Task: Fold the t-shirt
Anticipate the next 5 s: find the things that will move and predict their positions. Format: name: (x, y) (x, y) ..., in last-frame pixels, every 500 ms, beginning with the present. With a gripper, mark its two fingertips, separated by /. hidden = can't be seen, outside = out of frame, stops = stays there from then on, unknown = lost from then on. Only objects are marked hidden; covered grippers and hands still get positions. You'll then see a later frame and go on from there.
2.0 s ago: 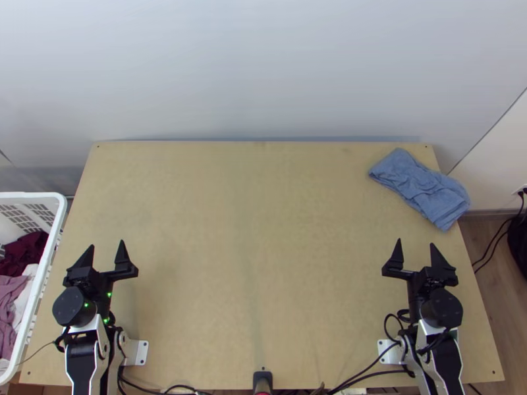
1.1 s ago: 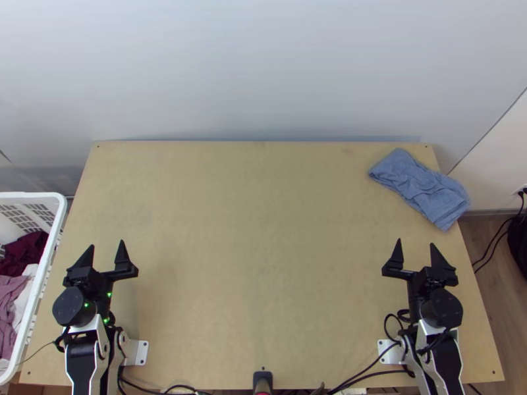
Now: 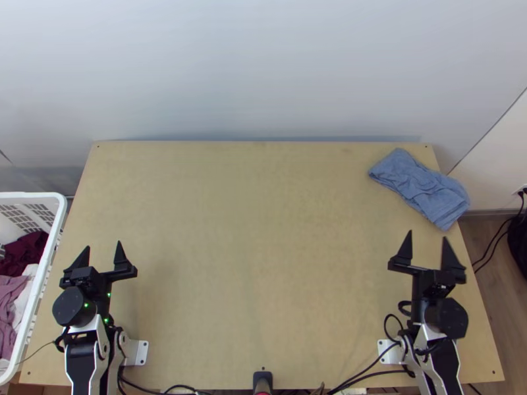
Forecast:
mauve t-shirt: (7, 313) (7, 313) (7, 313) (7, 313) (7, 313) (7, 313) (6, 309) (5, 304) (7, 281) (41, 205) (158, 191)
robot's left gripper: (91, 246)/(123, 242) (43, 232)/(79, 220) outside outside outside outside/(0, 290) (8, 306)/(9, 303) outside outside outside (141, 152)/(141, 152)
robot's right gripper: (409, 229)/(444, 237) (426, 219)/(470, 227) (425, 192)/(470, 201) (415, 195)/(459, 202) (407, 194)/(450, 199) (396, 192)/(438, 194) (393, 193)/(435, 194) (397, 191)/(438, 193) (402, 188)/(445, 191) (419, 184)/(464, 191) (436, 186)/(483, 196)

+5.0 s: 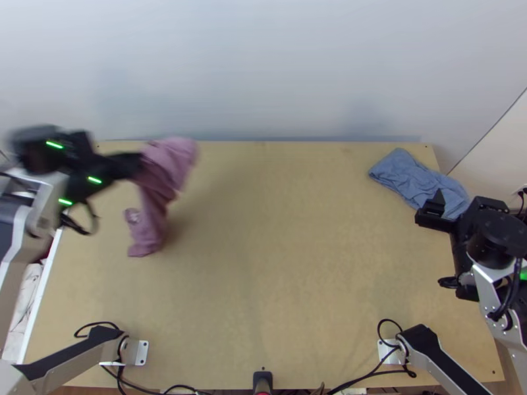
mauve t-shirt: (158, 191) (219, 227) (283, 268) (286, 272) (288, 276) stops
robot's left gripper: (141, 152)/(141, 152) (250, 210)/(250, 210) (331, 258)/(339, 266) (290, 223)/(320, 244) (206, 211)/(235, 220) (200, 219)/(227, 223) (214, 215)/(234, 217) (224, 215)/(231, 216) (227, 214)/(227, 214) (226, 213)/(226, 213) (224, 210)/(224, 210)
robot's right gripper: (436, 186)/(483, 196) (443, 193)/(490, 204) (449, 191)/(496, 204) (429, 184)/(473, 194) (358, 199)/(397, 195) (299, 223)/(332, 209) (270, 237)/(300, 218) (246, 248)/(274, 227) (223, 270)/(245, 250) (226, 272)/(235, 262) (234, 250)/(235, 250)

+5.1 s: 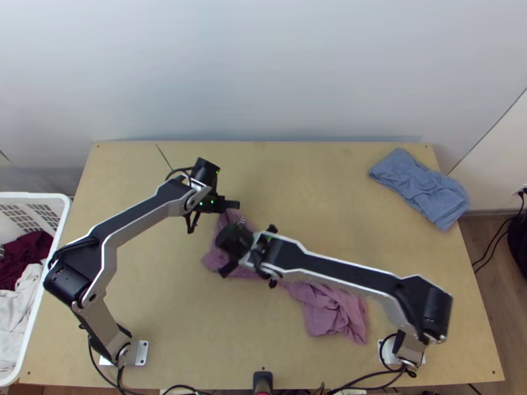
mauve t-shirt: (288, 277) (275, 242) (265, 188) (229, 135) (151, 115) (150, 141) (210, 185) (233, 200) (240, 211) stops
robot's left gripper: (222, 207)/(222, 207) (208, 170)/(208, 170) (174, 105)/(174, 105) (89, 39)/(89, 39) outside outside (159, 39)/(159, 39) (251, 108)/(251, 108) (261, 132)/(282, 133) (221, 145)/(250, 146) (211, 241)/(238, 254)
robot's right gripper: (237, 241)/(237, 241) (268, 181)/(268, 181) (327, 124)/(327, 124) (365, 64)/(366, 63) (288, 49)/(288, 49) (243, 70)/(243, 70) (292, 108)/(292, 108) (347, 152)/(347, 152) (365, 177)/(365, 177) (346, 169)/(365, 174) (352, 168)/(382, 177)

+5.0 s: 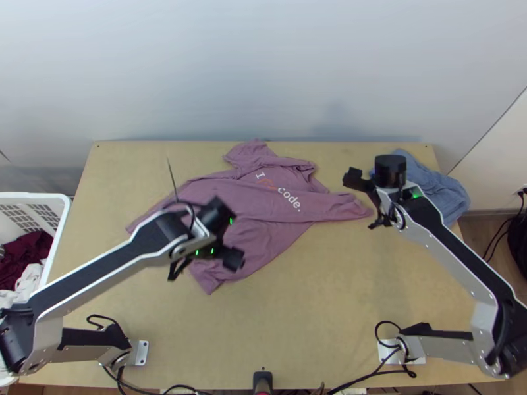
mauve t-shirt: (240, 211) (240, 211) (240, 211) (240, 211) (240, 209) (240, 206) (240, 205) (240, 205) (240, 205) (240, 204) (242, 197)
robot's left gripper: (211, 241)/(238, 254) (203, 272)/(226, 288) (204, 282)/(215, 292) (209, 274)/(209, 274) (200, 257)/(200, 257) (194, 246)/(194, 246) (186, 236)/(186, 236) (184, 236)/(184, 236) (185, 237)/(185, 237) (186, 234)/(186, 234) (162, 205)/(162, 205)
robot's right gripper: (352, 168)/(382, 177) (364, 179)/(396, 187) (357, 187)/(388, 194) (352, 193)/(378, 200) (357, 202)/(376, 205) (367, 207)/(367, 207) (362, 207)/(379, 209) (356, 206)/(374, 208) (354, 209)/(372, 210) (358, 211)/(360, 211) (373, 193)/(373, 193)

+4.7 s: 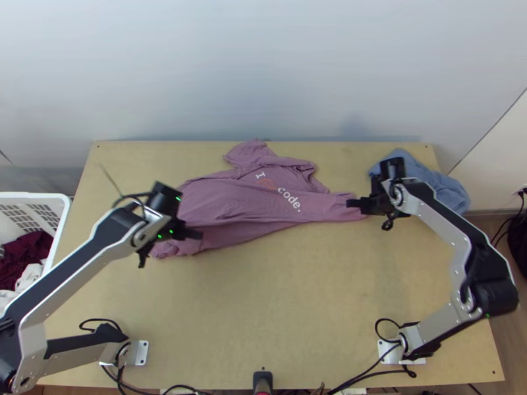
mauve t-shirt: (240, 203) (244, 193) (252, 199) (260, 204) (265, 207) (263, 207) (263, 207) (263, 207) (260, 206) (255, 204) (255, 203)
robot's left gripper: (180, 227)/(180, 227) (149, 192)/(149, 192) (107, 165)/(107, 165) (131, 196)/(131, 196) (154, 201)/(154, 201) (162, 197)/(162, 197) (162, 199)/(162, 199) (159, 201)/(159, 201) (157, 200)/(157, 200) (146, 187)/(146, 187) (148, 195)/(148, 195)
robot's right gripper: (362, 208)/(362, 208) (383, 177)/(383, 177) (409, 172)/(409, 172) (391, 201)/(391, 201) (357, 194)/(357, 194) (329, 189)/(351, 197) (314, 215)/(337, 217) (316, 221)/(331, 221) (326, 209)/(327, 209) (338, 191)/(339, 191) (335, 215)/(336, 215)

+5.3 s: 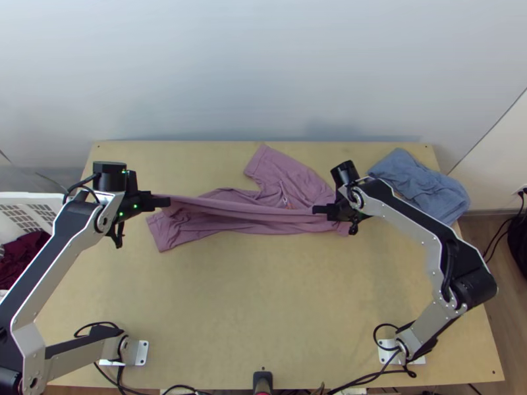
mauve t-shirt: (255, 203) (255, 203) (255, 203) (248, 198) (245, 199) (248, 206) (251, 214) (243, 230) (241, 235) (246, 220) (247, 209)
robot's left gripper: (150, 197)/(150, 197) (153, 197)/(153, 197) (153, 198)/(153, 198) (146, 184)/(146, 184) (103, 126)/(103, 126) (16, 74)/(16, 74) outside (48, 215)/(48, 215) (100, 172)/(100, 172) (139, 151)/(139, 151) (145, 140)/(145, 140)
robot's right gripper: (332, 216)/(334, 216) (331, 214)/(336, 214) (335, 209)/(336, 209) (342, 186)/(343, 186) (376, 129)/(377, 129) (447, 92)/(448, 92) (526, 147)/outside (439, 193)/(440, 192) (356, 161)/(357, 161) (340, 139)/(340, 139) (327, 131)/(328, 131)

